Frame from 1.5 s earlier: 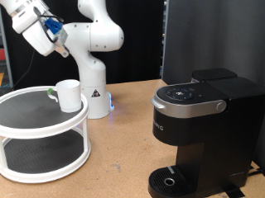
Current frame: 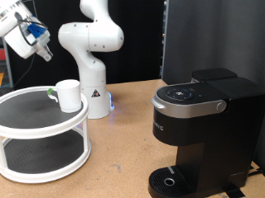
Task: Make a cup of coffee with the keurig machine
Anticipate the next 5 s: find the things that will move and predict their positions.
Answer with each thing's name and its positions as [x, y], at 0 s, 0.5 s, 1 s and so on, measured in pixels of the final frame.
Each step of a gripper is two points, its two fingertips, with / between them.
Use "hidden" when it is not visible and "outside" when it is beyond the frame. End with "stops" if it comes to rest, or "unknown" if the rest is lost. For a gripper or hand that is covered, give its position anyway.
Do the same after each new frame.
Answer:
white mug with green-taped handle: [68, 96] [68, 96] [68, 96] [68, 96] [68, 96] [68, 96] [68, 95] [67, 94] [66, 85] [71, 78] [86, 88]
white robot gripper: [49, 60]/[52, 55] [49, 70]/[52, 64] [48, 80]/[53, 74] [50, 87]/[56, 79] [51, 93]/[59, 83] [52, 96]/[59, 86] [52, 97]/[57, 88] [52, 95]/[55, 88] [52, 86]/[55, 81] [57, 77]/[59, 72] [71, 86]/[73, 81]

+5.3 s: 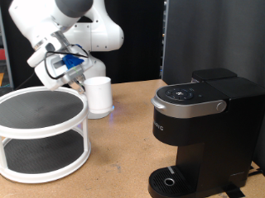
white mug with green-taped handle: [98, 95] [104, 99] [118, 105] [121, 108] [123, 121] [125, 133] [128, 144] [134, 151] [146, 155] [158, 158] [165, 160]
white robot gripper: [82, 92]/[84, 87] [88, 96]/[91, 92] [102, 101]/[105, 97] [105, 105]/[107, 101] [108, 117]/[110, 112] [111, 128]/[114, 124] [114, 139]/[117, 135] [120, 147]/[122, 142] [132, 150]/[134, 146] [143, 153]/[146, 149] [150, 155]/[153, 151]

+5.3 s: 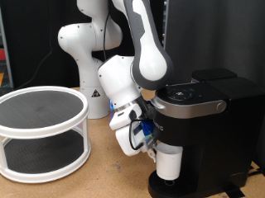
white mug with green-taped handle: [168, 161] [172, 169] stops
white robot gripper: [153, 156]/[156, 152] [152, 158]/[158, 149] [142, 160]/[154, 144] [130, 151]/[143, 135] [128, 139]/[143, 123] [131, 124]/[146, 106] [135, 107]/[148, 87] [132, 84]/[144, 65] [130, 70]/[141, 52] [139, 69]/[139, 54] [139, 73]/[128, 60]

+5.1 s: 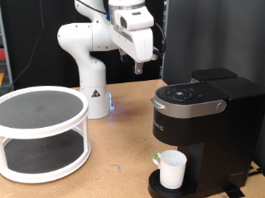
white robot gripper: [139, 74]/[125, 61] [150, 67]/[135, 57] [166, 57]/[150, 50] [181, 53]/[162, 47] [197, 52]/[175, 45] [199, 63]/[176, 55] [192, 80]/[174, 72] [187, 92]/[179, 88] [186, 95]/[181, 92] [185, 94]/[180, 91] [179, 92]/[174, 90]

